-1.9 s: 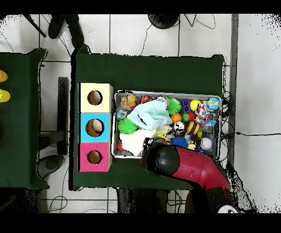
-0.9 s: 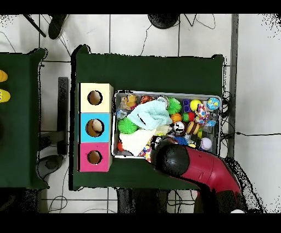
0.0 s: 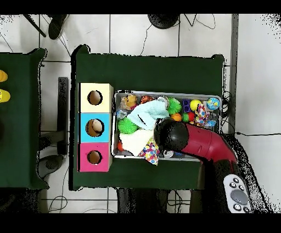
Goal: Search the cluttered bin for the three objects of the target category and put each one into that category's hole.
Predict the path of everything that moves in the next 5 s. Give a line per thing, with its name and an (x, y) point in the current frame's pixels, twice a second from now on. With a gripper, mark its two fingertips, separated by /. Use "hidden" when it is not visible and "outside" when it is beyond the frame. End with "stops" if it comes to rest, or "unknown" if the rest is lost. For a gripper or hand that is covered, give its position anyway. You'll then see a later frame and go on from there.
gripper: (165, 120)/(175, 121) (170, 107)/(179, 108) (171, 102)/(180, 103) (165, 101)/(174, 102) (156, 100)/(165, 101) (156, 100)/(165, 100) (157, 107)/(165, 108) (156, 111)/(165, 111) (158, 114)/(163, 114) (163, 115)/(163, 115) (165, 115)/(165, 115)

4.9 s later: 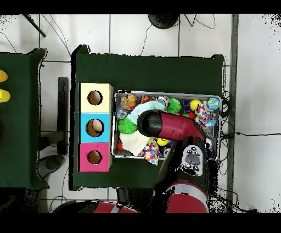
light blue cloth: (149, 115) (149, 115) (149, 115) (149, 115) (149, 115) (150, 114) (151, 114) (151, 114) (155, 115) (164, 116) (182, 118)
cream cloth: (140, 139) (140, 139) (140, 139) (140, 139) (140, 139) (140, 139) (140, 139) (140, 139) (142, 138) (147, 136) (162, 131)
gripper: (164, 115)/(164, 115) (167, 113)/(168, 113) (164, 113)/(173, 114) (159, 116)/(167, 118) (155, 123)/(163, 126) (158, 127)/(165, 130) (163, 126)/(163, 126) (159, 127)/(159, 127) (159, 130)/(160, 130) (175, 129)/(175, 129) (196, 134)/(196, 134)

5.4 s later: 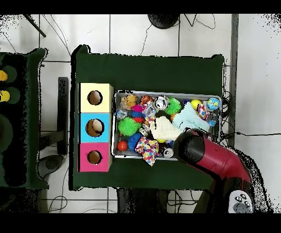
light blue cloth: (191, 119) (197, 118) (203, 118) (207, 119) (207, 118) (204, 118) stops
cream cloth: (170, 130) (177, 130) (183, 131) (186, 131) (187, 130) (187, 130) (187, 130) (187, 130) (187, 130) hidden (187, 130)
gripper: (200, 132)/(200, 132) (205, 130)/(205, 130) (213, 130)/(213, 130) (217, 129)/(218, 129) (215, 126)/(216, 127) (210, 125)/(219, 128) (200, 129)/(210, 132) (188, 121)/(197, 124) (175, 115)/(185, 117) (157, 112)/(167, 114) (144, 106)/(153, 108)

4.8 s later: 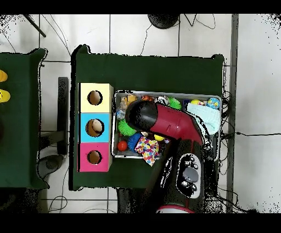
gripper: (147, 108)/(156, 110) (140, 100)/(149, 103) (140, 95)/(149, 97) (139, 84)/(148, 86) (139, 79)/(147, 83) (133, 89)/(141, 92) (132, 98)/(140, 101) (132, 102)/(140, 106) (131, 103)/(138, 106) (128, 103)/(134, 106) (128, 102)/(135, 105)

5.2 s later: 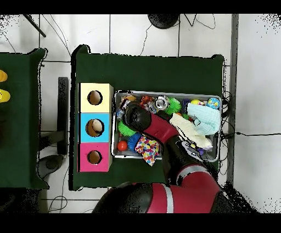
tan and pink plush toy: (133, 106) (133, 106) (131, 107) (131, 108) (132, 106) (134, 106) (142, 104) (152, 105) (160, 108) (165, 110) (166, 113)
gripper: (128, 102)/(135, 105) (126, 100)/(133, 104) (126, 104)/(130, 106) (128, 106)/(128, 106) (130, 103)/(130, 103) (133, 106)/(133, 106) (141, 103)/(141, 103) (153, 104)/(153, 104) (160, 108)/(160, 108) (167, 110)/(167, 110) (166, 113)/(166, 113)

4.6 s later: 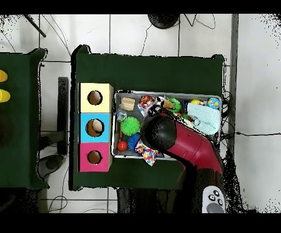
tan and pink plush toy: (166, 111) (166, 114) (164, 122) (167, 122) (165, 123) (157, 128) (156, 130) (160, 127) (161, 126) stops
gripper: (167, 110)/(167, 110) (166, 114)/(166, 114) (164, 124)/(164, 124) (169, 123)/(169, 123) (165, 123)/(165, 123) (159, 127)/(159, 127) (150, 130)/(150, 130) (159, 128)/(159, 128) stops

